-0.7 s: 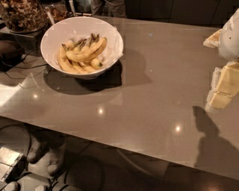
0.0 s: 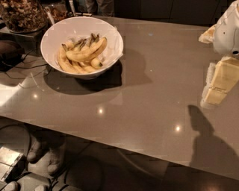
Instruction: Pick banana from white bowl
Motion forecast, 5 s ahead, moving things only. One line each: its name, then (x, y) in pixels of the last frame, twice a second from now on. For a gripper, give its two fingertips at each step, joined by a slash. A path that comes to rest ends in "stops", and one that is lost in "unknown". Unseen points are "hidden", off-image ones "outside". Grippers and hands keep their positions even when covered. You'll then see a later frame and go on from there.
robot gripper: (206, 107)/(200, 40) (190, 93)/(174, 26) (173, 80)/(148, 13) (158, 72)/(140, 11) (143, 65)/(131, 10) (127, 55)/(115, 7) (114, 51)/(103, 6) (102, 50)/(94, 9) (95, 51)/(90, 18) (92, 54)/(88, 29) (90, 59)/(87, 36)

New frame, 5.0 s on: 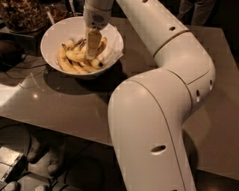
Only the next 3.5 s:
yellow banana: (87, 53) (87, 53) (87, 53) (87, 52) (86, 52) (87, 48) (90, 49) (94, 53)
robot gripper: (90, 59)/(87, 36) (90, 61)/(87, 40) (90, 61)/(87, 43) (89, 61)/(87, 45) (88, 60)/(86, 47) (89, 55)/(87, 43) (92, 57)/(90, 44) (97, 63)/(95, 49)

